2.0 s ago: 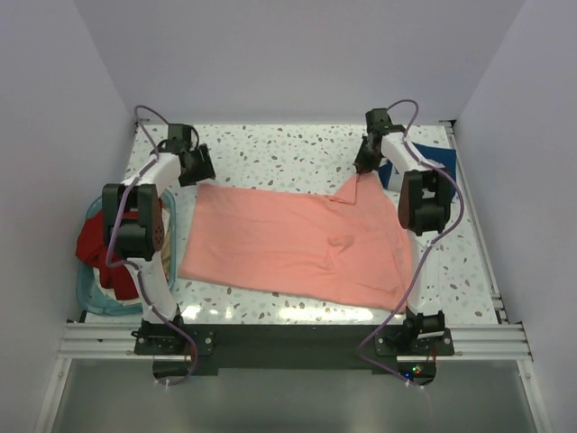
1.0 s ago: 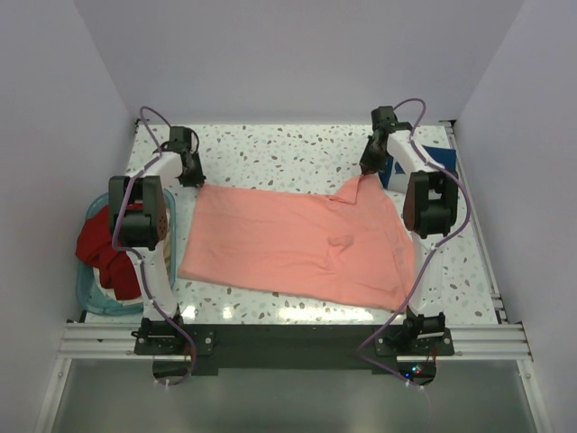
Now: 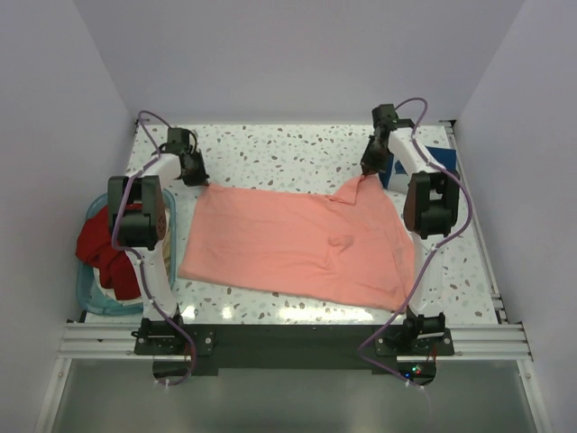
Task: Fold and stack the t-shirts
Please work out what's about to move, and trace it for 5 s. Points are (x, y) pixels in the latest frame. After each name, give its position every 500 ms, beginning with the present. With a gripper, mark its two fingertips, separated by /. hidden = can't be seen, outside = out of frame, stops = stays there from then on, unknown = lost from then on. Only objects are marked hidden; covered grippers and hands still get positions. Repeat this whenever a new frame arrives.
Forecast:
salmon pink t-shirt: (300, 243) (304, 237) (306, 235) (302, 250) (301, 255) stops
robot's left gripper: (207, 183)/(207, 183) (210, 171)/(210, 171) (204, 169)/(204, 169) (195, 185)/(195, 185) (187, 200)/(187, 200) (178, 205)/(188, 201) (196, 199)/(211, 194) (213, 203)/(228, 199) (215, 206)/(230, 202) stops
robot's right gripper: (365, 174)/(365, 174) (369, 160)/(369, 160) (383, 165)/(383, 165) (390, 210)/(390, 210) (393, 235)/(393, 235) (382, 263)/(383, 264) (368, 262)/(382, 268) (318, 269)/(325, 268) (327, 281)/(333, 280) (334, 280)/(342, 280) (339, 281)/(340, 281)

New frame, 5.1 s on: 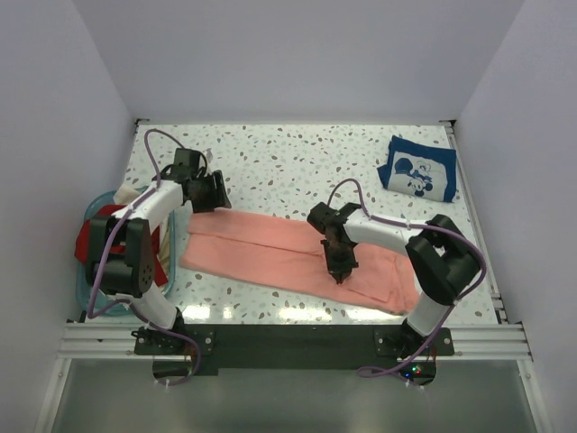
salmon pink t-shirt: (301, 257) (300, 259) (300, 259) (297, 256) (292, 249) (281, 236) (278, 227) (278, 226) (278, 226) (284, 225) (297, 227)
robot's left gripper: (215, 209)/(230, 206) (214, 213)/(230, 209) (217, 210)/(232, 207) (215, 230)/(231, 226) (209, 240)/(223, 237) (202, 259)/(218, 255) (203, 243)/(219, 239) (225, 234)/(240, 231) (225, 247)/(240, 245) (247, 260)/(262, 259) (272, 277)/(285, 277)
robot's right gripper: (338, 281)/(339, 281) (323, 283)/(326, 283) (335, 257)/(357, 262) (354, 268)/(376, 274) (337, 246)/(359, 248) (320, 207)/(341, 208) (319, 179)/(342, 180) (326, 206)/(349, 209) (324, 208)/(346, 210) (325, 187)/(348, 188) (327, 174)/(350, 179)

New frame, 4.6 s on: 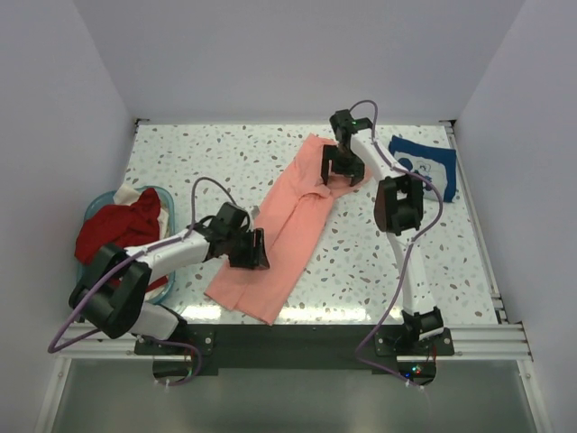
salmon pink t-shirt: (288, 226) (300, 228) (308, 228) stops
robot's left gripper: (254, 267)/(269, 266) (277, 278)/(290, 278) (302, 276)/(314, 277) (296, 255)/(312, 257) (265, 286)/(281, 287) (260, 295)/(276, 295) (258, 302)/(274, 302) (258, 307)/(273, 307) (263, 312)/(275, 311) (269, 318)/(277, 317) (274, 319)/(274, 319)
robot's right gripper: (328, 183)/(351, 186) (322, 167)/(346, 173) (312, 150)/(334, 156) (331, 136)/(358, 140) (337, 267)/(362, 268) (339, 305)/(359, 307) (336, 317)/(353, 318) (338, 318)/(346, 319) (342, 318)/(344, 319) stops

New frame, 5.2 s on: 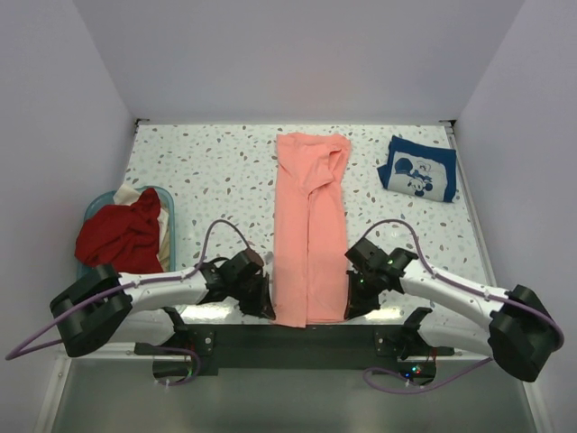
salmon pink t-shirt: (311, 227) (312, 219) (312, 206) (313, 197) (313, 191) (313, 190) (313, 190) (313, 190) (313, 194) (313, 209) (311, 244)
robot's left gripper: (274, 316)/(274, 316) (284, 285)/(284, 285) (284, 255)/(284, 255) (284, 219)/(284, 219) (281, 199)/(282, 199) (265, 193)/(282, 188) (263, 233)/(278, 229) (270, 239)/(284, 237) (283, 241)/(283, 241) (279, 261)/(279, 261) (274, 299)/(274, 299)
robot's right gripper: (346, 317)/(346, 317) (345, 292)/(345, 292) (348, 252)/(348, 252) (344, 216)/(344, 216) (343, 195)/(343, 195) (330, 173)/(352, 179) (341, 221)/(358, 226) (342, 236)/(355, 240) (344, 242)/(346, 243) (348, 265)/(349, 265) (353, 303)/(354, 304)

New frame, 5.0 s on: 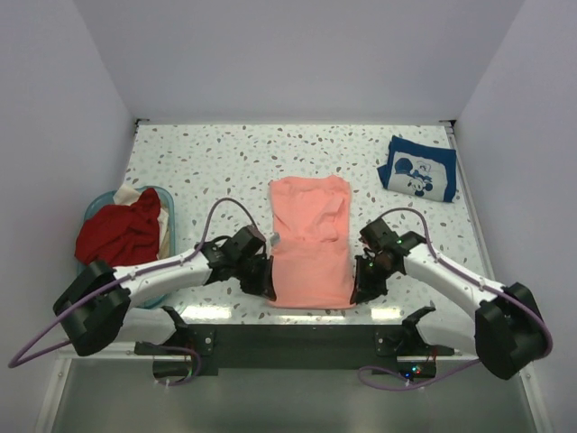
salmon pink t-shirt: (311, 244) (311, 250) (313, 245) (313, 238) (314, 232) (313, 227) (312, 222) stops
robot's left gripper: (274, 297)/(274, 297) (274, 297)/(274, 297) (277, 278)/(277, 278) (277, 255)/(277, 255) (278, 237)/(278, 237) (274, 222)/(274, 222) (256, 209)/(274, 202) (251, 216)/(270, 209) (259, 227)/(277, 221) (271, 227)/(277, 224) (275, 228)/(276, 228)
robot's right gripper: (352, 302)/(353, 302) (358, 303)/(359, 303) (364, 273)/(365, 273) (359, 242)/(360, 242) (355, 213)/(356, 213) (345, 195)/(346, 195) (328, 175)/(355, 182) (330, 186)/(357, 192) (333, 205)/(358, 210) (336, 205)/(358, 212) (335, 208)/(352, 217)

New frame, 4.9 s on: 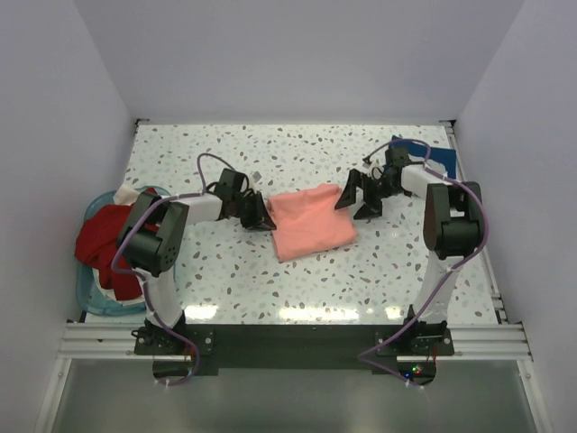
salmon pink t-shirt: (312, 222) (313, 222) (314, 221) (324, 217) (344, 208) (349, 196) (359, 173) (386, 160) (402, 147) (414, 146) (417, 159)
robot's left gripper: (274, 228)/(275, 228) (277, 227)/(278, 227) (278, 227)/(279, 226) (277, 224)/(286, 220) (266, 209)/(278, 205) (265, 205)/(276, 202) (262, 205)/(272, 201) (265, 200)/(275, 196) (267, 199)/(276, 194) (267, 197)/(277, 192) (268, 192)/(277, 187)
robot's right gripper: (336, 208)/(354, 218) (326, 208)/(340, 218) (326, 215)/(331, 218) (333, 214)/(334, 215) (364, 201)/(366, 201) (368, 183)/(370, 183) (376, 162)/(379, 162) (408, 147)/(411, 148) (416, 136)/(418, 136) (430, 139)/(433, 139) (431, 150)/(455, 155)

